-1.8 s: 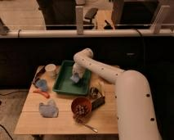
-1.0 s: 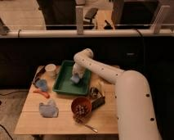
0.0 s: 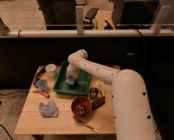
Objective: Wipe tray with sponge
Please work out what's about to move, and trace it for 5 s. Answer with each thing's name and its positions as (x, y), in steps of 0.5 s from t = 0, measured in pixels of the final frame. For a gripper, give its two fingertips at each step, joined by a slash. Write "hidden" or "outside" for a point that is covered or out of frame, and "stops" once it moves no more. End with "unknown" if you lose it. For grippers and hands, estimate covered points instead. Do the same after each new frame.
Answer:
blue sponge: (70, 81) (75, 83) (78, 84) (75, 81) (75, 81) (78, 82) (82, 83) (75, 79) (71, 83) (76, 86) (75, 84)
robot's right gripper: (70, 77)/(68, 77) (71, 82)/(70, 82) (78, 80)/(77, 80) (76, 76)/(75, 76) (71, 79)/(69, 79) (73, 85)/(72, 85) (80, 80)/(79, 80) (74, 76)/(73, 76) (68, 80)/(67, 80) (73, 83)/(72, 83) (77, 77)/(76, 77)

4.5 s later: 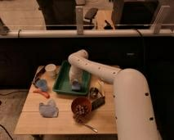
blue sponge: (76, 86) (75, 84) (74, 81) (73, 78) stops
robot's right gripper: (73, 83)/(72, 83) (77, 77)/(76, 77) (72, 75)/(71, 75) stops

